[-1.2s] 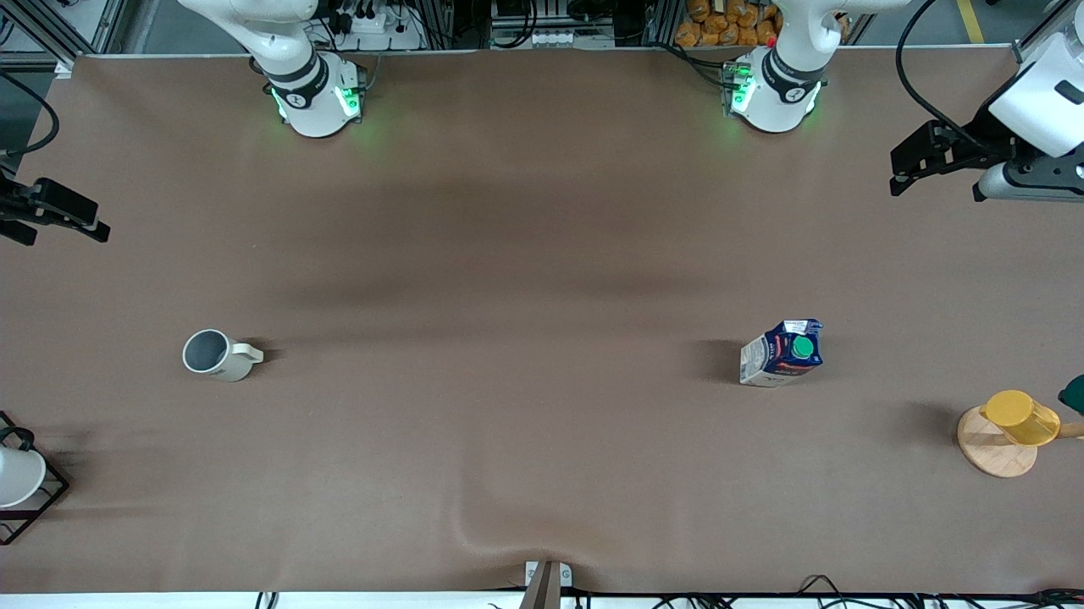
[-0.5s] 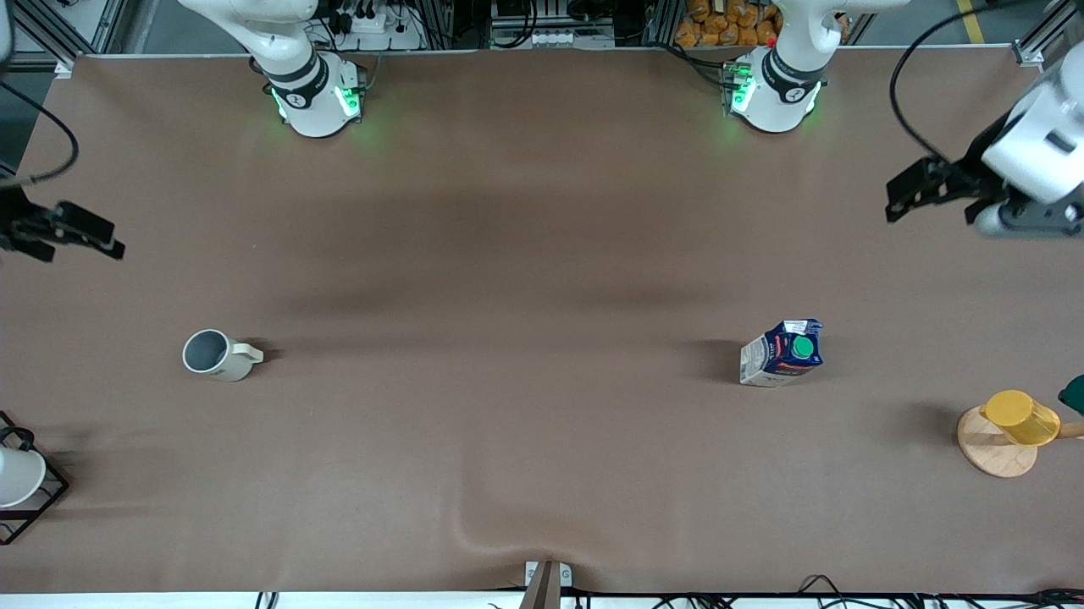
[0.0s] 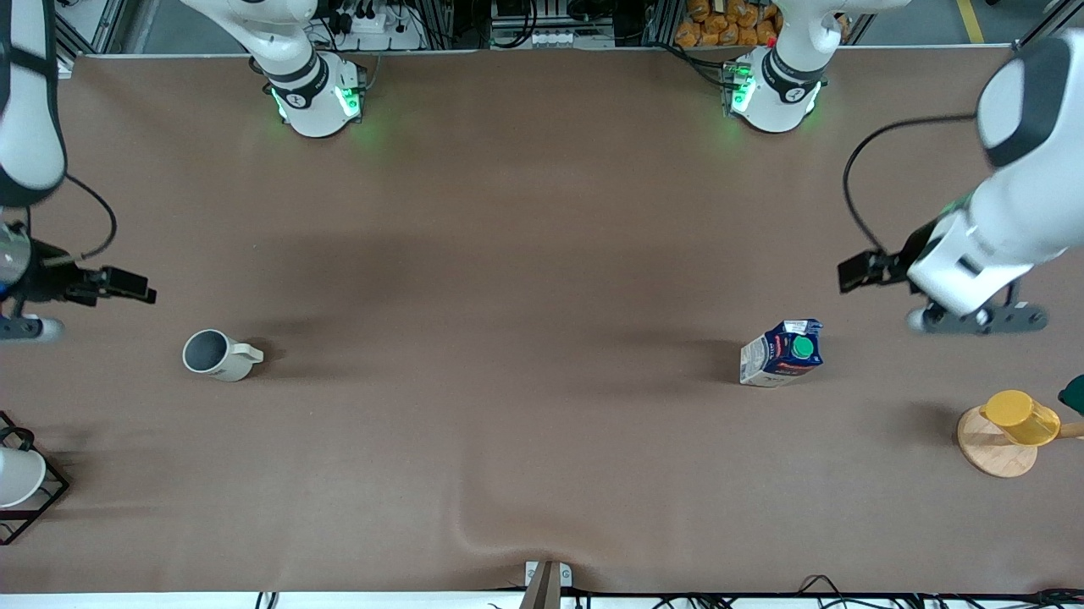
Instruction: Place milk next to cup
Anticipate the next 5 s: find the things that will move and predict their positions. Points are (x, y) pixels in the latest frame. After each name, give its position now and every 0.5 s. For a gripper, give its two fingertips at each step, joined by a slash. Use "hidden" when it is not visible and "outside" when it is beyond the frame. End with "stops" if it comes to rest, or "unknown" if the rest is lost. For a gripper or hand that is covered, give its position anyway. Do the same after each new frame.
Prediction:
white mug with grey interior: (220, 355) (220, 355) (220, 355) (262, 350) (306, 345) (371, 336) (477, 325) (540, 330) stops
blue and white milk carton: (781, 354) (781, 354) (781, 354) (781, 354) (781, 354) (781, 354) (781, 354) (782, 355) (772, 351) (727, 326) hidden
robot's left gripper: (842, 290)/(906, 289) (781, 346)/(839, 347) (761, 350)/(817, 352) (764, 352)/(819, 353) (766, 350)/(820, 351) (767, 350)/(822, 351) (766, 342)/(820, 343) (781, 346)/(811, 346) (792, 349)/(812, 349) (737, 313)/(755, 312) (654, 271)/(672, 269)
robot's right gripper: (97, 301)/(152, 299) (137, 336)/(184, 332) (166, 350)/(208, 347) (200, 351)/(216, 350) (235, 345)/(237, 345) (342, 326)/(344, 327) (457, 309)/(459, 310) (521, 315)/(523, 316) (511, 317)/(528, 327) (378, 323)/(426, 346) (206, 343)/(257, 354)

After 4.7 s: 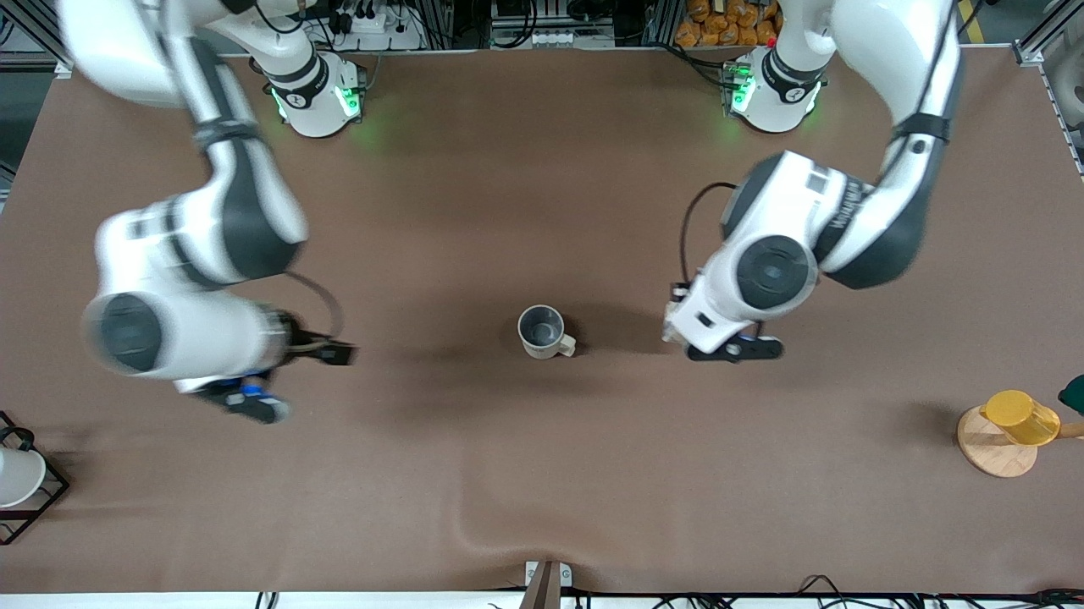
blue and white milk carton: (693, 315) hidden (561, 240) (553, 265) (548, 274) stops
robot's left gripper: (700, 296)/(718, 295) (614, 244)/(631, 243) (551, 213)/(567, 210) (547, 254)/(563, 250) (541, 260)/(556, 257) (543, 262)/(558, 260) (526, 263)/(571, 258) (515, 254)/(566, 249) (596, 271)/(656, 257) (776, 282)/(842, 269) (887, 212)/(961, 208)
robot's right gripper: (295, 330)/(346, 348) (173, 346)/(224, 354) (114, 331)/(170, 336) (114, 255)/(172, 256) (83, 249)/(146, 250) (72, 249)/(136, 251) stops

